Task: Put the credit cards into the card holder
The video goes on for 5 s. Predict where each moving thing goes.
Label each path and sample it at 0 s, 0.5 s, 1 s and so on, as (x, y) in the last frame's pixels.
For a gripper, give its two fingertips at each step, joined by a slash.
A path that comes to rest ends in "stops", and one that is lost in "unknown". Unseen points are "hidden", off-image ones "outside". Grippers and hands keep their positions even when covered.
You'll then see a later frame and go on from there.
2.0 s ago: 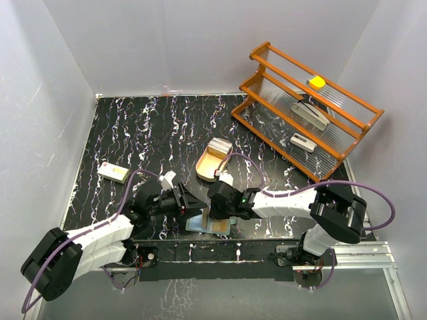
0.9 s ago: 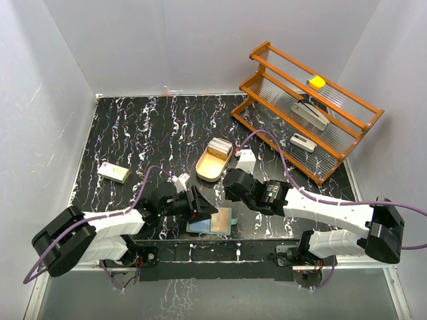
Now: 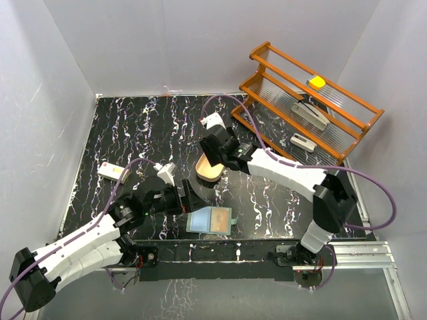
beige oval card tray: (213, 160) (213, 160) (213, 160) (214, 158) (215, 156) (216, 156) (216, 156) (216, 156) (216, 156) (217, 153) (219, 149)
robot's left gripper: (189, 206)/(206, 204) (173, 197)/(194, 198) (164, 195)/(186, 195) (163, 196)/(185, 196) (163, 198)/(186, 198) (167, 204)/(185, 202) (172, 212)/(187, 209) (173, 211)/(189, 208) stops
robot's right gripper: (214, 155)/(230, 147) (213, 154)/(226, 142) (217, 153)/(226, 142) (218, 148)/(225, 141) (220, 146)/(223, 143) (213, 149)/(214, 148) (210, 157)/(219, 149) (218, 150)/(228, 139) (220, 147)/(228, 137) (221, 142)/(224, 138) (221, 143)/(222, 142)

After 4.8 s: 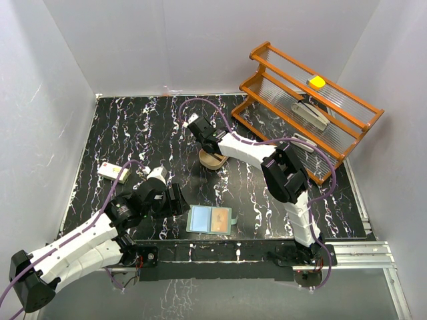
orange credit card with black stripe: hidden hidden hidden (219, 192) (221, 211) (220, 215) (220, 216) (218, 216) (216, 218) stops
robot's left gripper: (172, 209)/(189, 206) (175, 215)/(188, 213) (183, 218)/(184, 218) (187, 221)/(188, 221) (188, 224)/(189, 224) (189, 225)/(189, 224) (189, 225)/(190, 224) (184, 225)/(187, 224) (186, 226)/(188, 226) stops
robot's right gripper: (221, 142)/(222, 140) (220, 142)/(221, 141) (219, 161)/(221, 160) (220, 191)/(222, 191) (221, 206)/(223, 206) (223, 213)/(224, 213) (224, 216)/(226, 216) (220, 211)/(221, 211) (220, 217)/(222, 217) stops

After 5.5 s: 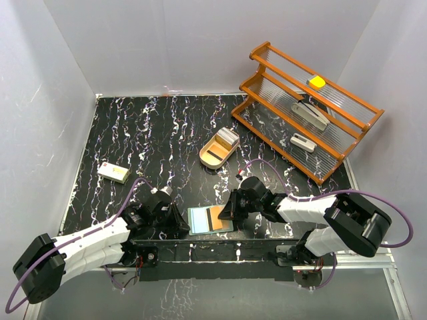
orange credit card with black stripe: (214, 219) (214, 219) (210, 219) (209, 219) (207, 220) (204, 220) stops
robot's left gripper: (188, 228)/(189, 228) (188, 229)/(190, 228) (188, 229)/(190, 228) (188, 229)/(190, 228) (189, 229)/(190, 228) (189, 229)/(190, 228) (189, 228)/(191, 228) (183, 223)/(190, 221) (175, 212)/(195, 206) (173, 207)/(194, 203) (170, 204)/(191, 201)
robot's right gripper: (219, 216)/(220, 216) (218, 216)/(219, 217) (214, 217)/(216, 218) (213, 215)/(219, 216) (208, 215)/(215, 216) (204, 218)/(211, 218) (201, 218)/(208, 218) (197, 209)/(206, 208) (206, 157)/(217, 154) (212, 140)/(224, 135) (219, 143)/(229, 135)

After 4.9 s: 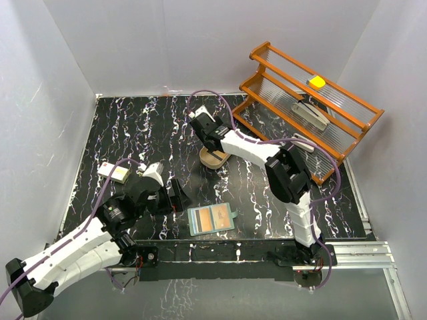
orange credit card: hidden hidden hidden hidden hidden hidden (218, 154) (211, 173) (208, 185) (207, 188) (205, 196)
robot's left gripper: (171, 205)/(192, 201) (168, 205)/(189, 200) (167, 206)/(188, 201) (167, 206)/(188, 202) (168, 207)/(189, 202) (172, 212)/(192, 206) (184, 205)/(196, 199) (193, 193)/(198, 189) (201, 188)/(203, 185) (202, 186)/(202, 185) (198, 192)/(199, 192)
robot's right gripper: (218, 143)/(228, 135) (225, 142)/(233, 135) (227, 140)/(231, 136) (228, 139)/(230, 138) (227, 136)/(229, 135) (224, 136)/(226, 135) (222, 156)/(224, 156) (216, 174)/(217, 174) (216, 187)/(216, 188) (216, 188)/(216, 189) (220, 191)/(225, 194)

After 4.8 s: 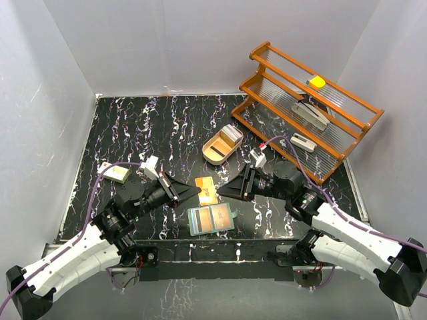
green card holder: (211, 219) (211, 219) (211, 219) (211, 219) (209, 219) (206, 220) (205, 221) stops
orange credit card with black stripe: (202, 220) (202, 220) (202, 220) (202, 220) (200, 221) (198, 221) (196, 221) stops
orange credit card: (206, 191) (203, 205) (201, 218) (205, 219) (204, 220) (202, 222) (201, 223) stops
robot's left gripper: (200, 188)/(201, 188) (196, 198)/(197, 198) (197, 215)/(198, 214) (201, 215)/(202, 215) (200, 215)/(200, 215) (197, 218)/(198, 217) (196, 220)/(197, 219) stops
robot's right gripper: (217, 190)/(219, 192) (225, 193)/(234, 196) (230, 209)/(241, 209) (231, 210)/(235, 210) (229, 216)/(231, 215) stops

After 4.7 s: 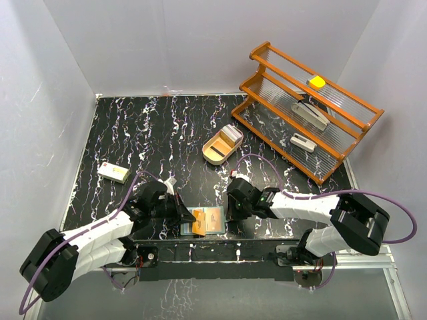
robot's left gripper: (194, 219)/(195, 219) (194, 219)/(195, 219) (195, 218)/(196, 218) (197, 215)/(198, 215) (196, 216)/(197, 216) (195, 217)/(195, 216) (196, 216)/(197, 216) (196, 217)/(198, 215) (190, 213)/(199, 209) (194, 214)/(202, 209) (201, 217)/(210, 212)

